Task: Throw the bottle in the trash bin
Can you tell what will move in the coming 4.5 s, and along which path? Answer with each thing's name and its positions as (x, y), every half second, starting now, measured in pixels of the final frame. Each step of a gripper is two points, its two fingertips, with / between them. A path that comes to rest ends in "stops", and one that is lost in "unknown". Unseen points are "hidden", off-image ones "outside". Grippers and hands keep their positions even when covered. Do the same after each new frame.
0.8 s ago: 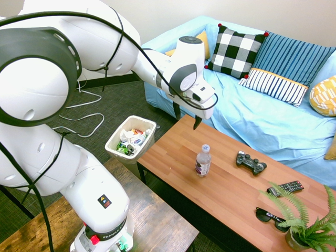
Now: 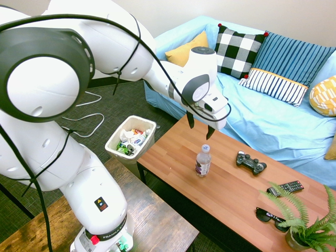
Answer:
clear plastic bottle: (203, 161) (203, 161) (203, 161) (203, 161) (202, 161) (195, 154) (172, 135) (149, 116) (136, 109) (132, 112)
gripper: (208, 137)/(193, 127) (210, 154)/(198, 142) (211, 159)/(199, 148) (210, 159)/(199, 148) (207, 157)/(200, 149) (207, 154)/(202, 148) (197, 116)/(191, 112) (149, 94)/(144, 91) (134, 100)/(130, 98) (135, 102)/(131, 101)

